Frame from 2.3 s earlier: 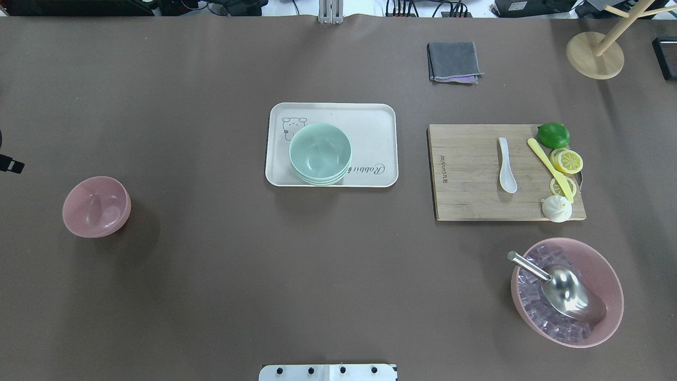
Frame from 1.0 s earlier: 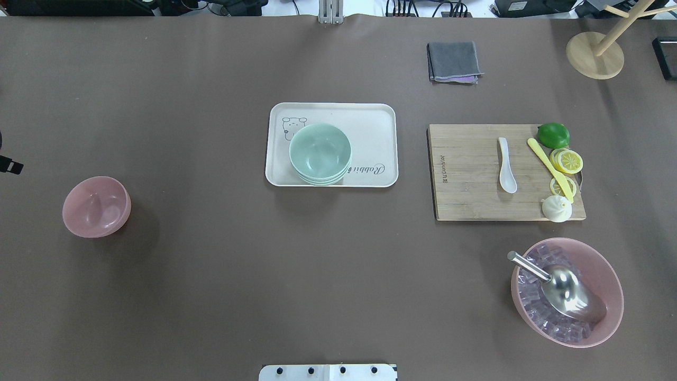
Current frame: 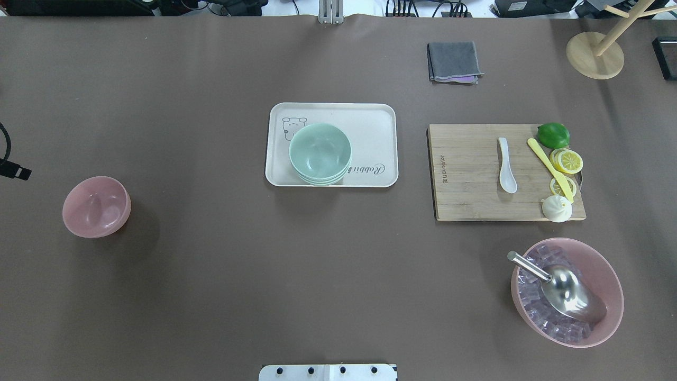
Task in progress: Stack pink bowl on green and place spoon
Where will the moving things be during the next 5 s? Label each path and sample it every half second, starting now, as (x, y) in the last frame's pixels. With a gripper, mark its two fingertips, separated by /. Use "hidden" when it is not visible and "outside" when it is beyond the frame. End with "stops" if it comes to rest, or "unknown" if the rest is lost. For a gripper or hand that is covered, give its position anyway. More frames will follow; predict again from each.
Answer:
small pink bowl: (96, 206) (96, 206) (96, 206) (112, 205) (161, 167) (233, 146) (316, 133) (320, 140) (319, 147) stops
robot's left gripper: outside/(30, 177) (22, 179)/(51, 192) (59, 197)/(85, 207) (87, 204)/(91, 206) (154, 161)/(156, 161) (238, 142)/(239, 142) (289, 141)/(291, 141) (293, 144)/(303, 142) (280, 147)/(316, 140) (282, 151)/(318, 144) (282, 152)/(318, 145)
robot's right gripper: outside outside outside outside (629, 154)/(666, 151) (550, 157)/(588, 157) (507, 167)/(545, 168) (495, 168)/(533, 172) (488, 161)/(526, 163) (488, 159)/(523, 161) (487, 154)/(516, 158)

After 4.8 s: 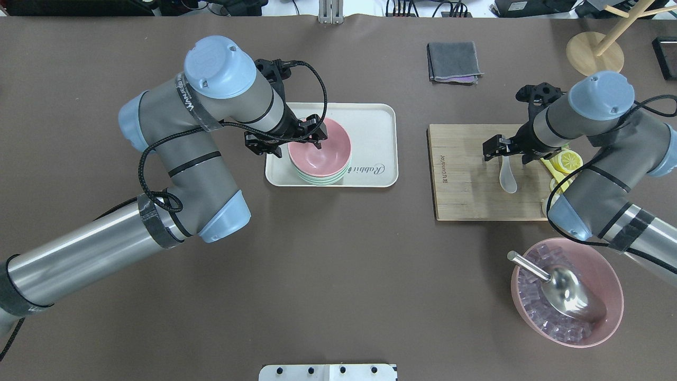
white soup spoon: (507, 167) (507, 168) (480, 159) (432, 142) (351, 135) (328, 138) stops
robot's left gripper: (282, 152)/(318, 144) (282, 153)/(318, 145) (281, 153)/(317, 145) (250, 164)/(284, 159) (210, 168)/(244, 167) (205, 166)/(240, 165) (148, 152)/(182, 157) (25, 150)/(62, 163) outside outside outside
robot's right gripper: (486, 157)/(521, 160) (493, 152)/(511, 155) (495, 153)/(501, 155) (442, 123)/(449, 125) (339, 114)/(346, 117) (328, 117)/(344, 124) (449, 96)/(489, 106) (639, 89)/outside outside outside outside

